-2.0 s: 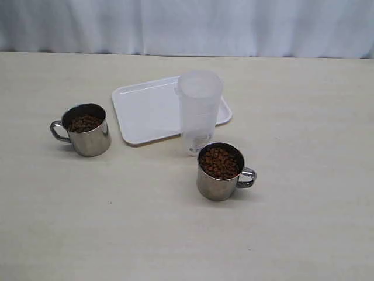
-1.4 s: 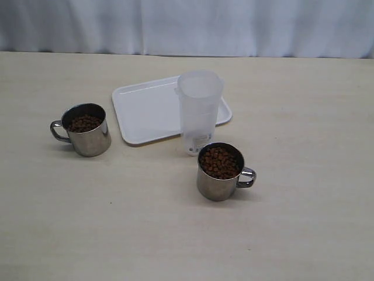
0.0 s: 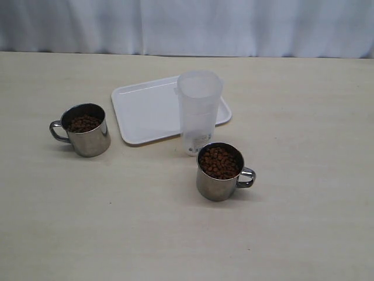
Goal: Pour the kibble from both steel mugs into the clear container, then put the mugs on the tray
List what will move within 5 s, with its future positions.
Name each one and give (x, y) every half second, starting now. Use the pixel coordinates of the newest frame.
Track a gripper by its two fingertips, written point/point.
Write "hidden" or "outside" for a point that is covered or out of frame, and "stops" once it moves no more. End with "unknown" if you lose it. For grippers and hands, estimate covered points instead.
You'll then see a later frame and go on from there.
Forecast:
robot's left gripper: outside outside outside (44, 154)/(44, 154) (75, 153)/(75, 153) (66, 150)/(84, 156) (67, 144)/(94, 154) (69, 134)/(97, 145) (74, 136)/(100, 148) (75, 141)/(101, 153) (75, 138)/(101, 150)

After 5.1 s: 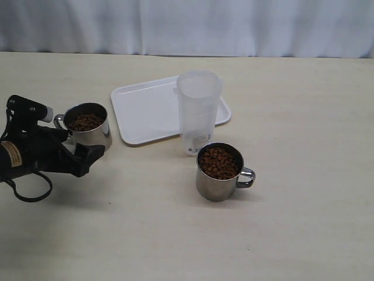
steel mug: (87, 128) (92, 128) (95, 127) (95, 127) (95, 127) (93, 125) (92, 124) (90, 122) (87, 119) (87, 119) (84, 115)
brown kibble: (87, 124) (91, 123) (94, 122) (94, 122) (95, 122) (93, 120) (91, 119) (90, 117) (87, 115) (87, 114) (84, 111)
robot's left gripper: (76, 137)/(101, 150) (83, 138)/(107, 152) (85, 134)/(108, 150) (84, 124)/(108, 140) (85, 121)/(109, 137) (83, 118)/(108, 134) (84, 121)/(109, 136) (77, 115)/(103, 130) (85, 123)/(108, 138) (87, 109)/(111, 126) (88, 112)/(111, 127)

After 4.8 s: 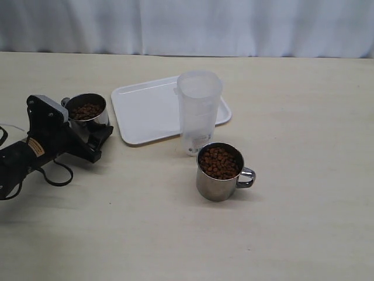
steel mug: (87, 118) (81, 111) (75, 104) (78, 91) (97, 74) (115, 62) (135, 48) (144, 44) (155, 40) (161, 46) (174, 46)
brown kibble: (87, 114) (80, 106) (74, 99) (78, 85) (97, 68) (117, 57) (137, 46) (146, 43) (157, 39) (165, 47) (179, 50)
robot's left gripper: (88, 111)/(111, 127) (89, 112)/(111, 127) (78, 104)/(99, 118) (85, 84)/(102, 107) (99, 62)/(116, 91) (121, 53)/(135, 84) (140, 38)/(151, 73) (146, 31)/(156, 68) (155, 20)/(165, 59) (161, 28)/(168, 66) (175, 30)/(180, 69)

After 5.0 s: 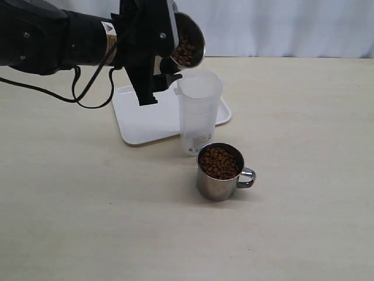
brown kibble: (179, 50) (175, 53) (178, 54) (181, 55) (184, 56) (185, 58) (186, 59) hidden hidden hidden hidden
robot's left gripper: (175, 30)/(180, 69) (167, 30)/(171, 68) (181, 17)/(184, 56) (180, 22)/(178, 60) (182, 22)/(176, 60) (183, 23)/(175, 60) (184, 23)/(174, 59) (186, 21)/(177, 58) (186, 18)/(175, 54) (184, 17)/(173, 53) (180, 15)/(170, 51)

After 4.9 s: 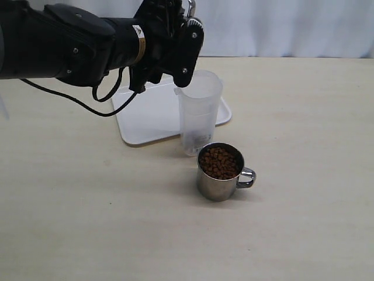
steel mug: (175, 40) (182, 42) (182, 42) (183, 42) (184, 41) (183, 40) (183, 40) (182, 39) (183, 39) (184, 40) (187, 40)
robot's left gripper: (181, 15)/(170, 51) (187, 16)/(175, 53) (187, 16)/(176, 52) (187, 14)/(174, 50) (191, 15)/(176, 50) (191, 15)/(174, 49) (191, 15)/(172, 48) (192, 15)/(172, 47) (192, 15)/(171, 47) (196, 17)/(176, 49) (199, 16)/(176, 47)

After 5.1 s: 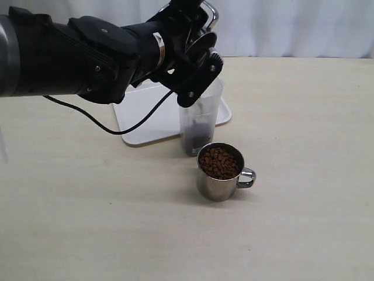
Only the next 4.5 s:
steel mug: (187, 40) (188, 35) (193, 36) (196, 36) (195, 35) (196, 38) (197, 43) (198, 42) (198, 33) (195, 8)
robot's left gripper: (198, 16)/(175, 46) (201, 11)/(177, 41) (207, 12)/(181, 40) (211, 13)/(181, 38) (214, 15)/(182, 37) (213, 13)/(179, 33) (219, 29)/(183, 43) (222, 26)/(186, 40) (224, 31)/(186, 36) outside/(170, 13)

